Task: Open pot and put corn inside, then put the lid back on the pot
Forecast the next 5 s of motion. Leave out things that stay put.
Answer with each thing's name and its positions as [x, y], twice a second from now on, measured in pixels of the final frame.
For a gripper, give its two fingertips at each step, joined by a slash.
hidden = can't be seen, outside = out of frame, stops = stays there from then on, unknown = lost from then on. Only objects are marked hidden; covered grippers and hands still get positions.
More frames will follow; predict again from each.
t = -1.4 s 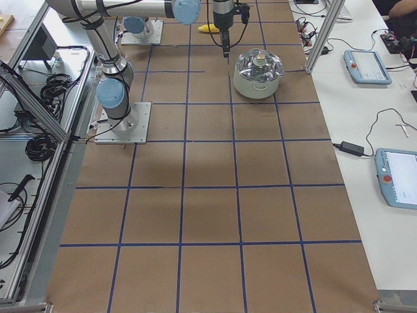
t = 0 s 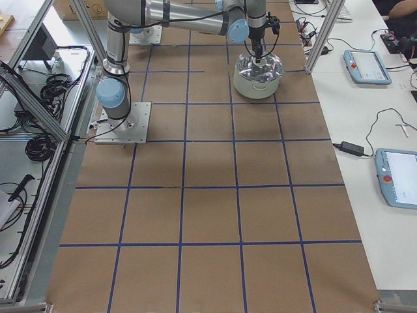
glass pot lid: [259, 65] [259, 65] [259, 65] [259, 65] [259, 65] [260, 65] [259, 63] [254, 59] [245, 56] [234, 55] [230, 56]
robot's left gripper: outside outside outside outside outside outside outside outside [222, 3]/[222, 10] [219, 20]/[219, 27] [218, 25]/[219, 32]
robot's right gripper: [255, 51]/[258, 63] [259, 52]/[262, 63] [262, 52]/[265, 64] [261, 53]/[263, 64] [259, 54]/[261, 63] [260, 57]/[261, 63] [261, 57]/[263, 63] [256, 51]/[258, 57] [247, 45]/[248, 51] [236, 45]/[237, 52] [228, 43]/[229, 50]

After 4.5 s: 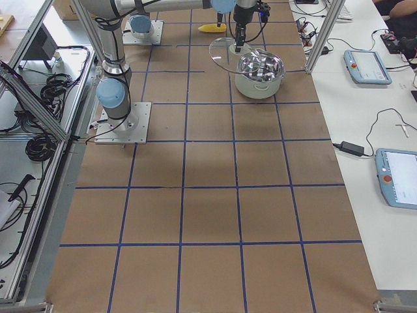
glass pot lid: [234, 55] [230, 56] [226, 56] [226, 57] [225, 59] [225, 59] [226, 58] [226, 58] [228, 58] [237, 58] [247, 59]
yellow corn cob: [212, 28] [212, 27] [212, 27] [228, 26] [245, 25] [256, 37] [257, 49] [258, 62] [259, 72] stops
robot's left gripper: [219, 19]/[219, 26] [218, 25]/[219, 32] [219, 26]/[220, 30] [231, 23]/[231, 26] [249, 24]/[250, 26] [265, 38]/[266, 40] [269, 54]/[270, 57] [268, 58]/[269, 63] [267, 47]/[270, 58] [263, 24]/[266, 33] [243, 1]/[245, 10]
robot's right gripper: [237, 45]/[237, 52] [229, 43]/[229, 50] [228, 46]/[228, 53] [227, 49]/[227, 56] [227, 48]/[227, 55] [227, 47]/[228, 54] [227, 47]/[227, 54] [227, 47]/[227, 54] [228, 47]/[228, 54] [236, 47]/[237, 54] [251, 46]/[253, 53]

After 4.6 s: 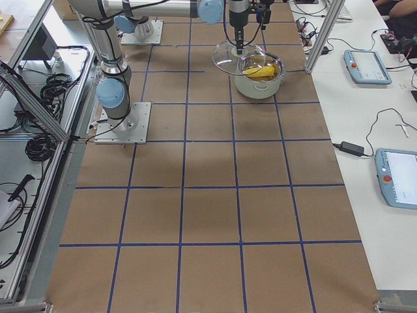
glass pot lid: [238, 58] [249, 59] [259, 61] [263, 62] stops
robot's left gripper: [260, 19]/[263, 28] outside/[240, 5] outside outside stops
robot's right gripper: [240, 47]/[240, 54] [253, 47]/[255, 53] [262, 51]/[263, 57] [265, 54]/[266, 60] [266, 54]/[268, 61] [266, 56]/[268, 62] [265, 56]/[267, 62] stops

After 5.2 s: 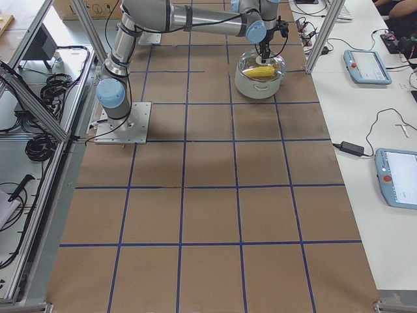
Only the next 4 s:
robot's right gripper: [262, 56]/[264, 62] [262, 56]/[263, 62] [261, 54]/[263, 63] [261, 51]/[266, 62] [258, 45]/[262, 57] [238, 49]/[240, 63] [227, 48]/[229, 61] [215, 46]/[215, 60] [227, 42]/[228, 56]

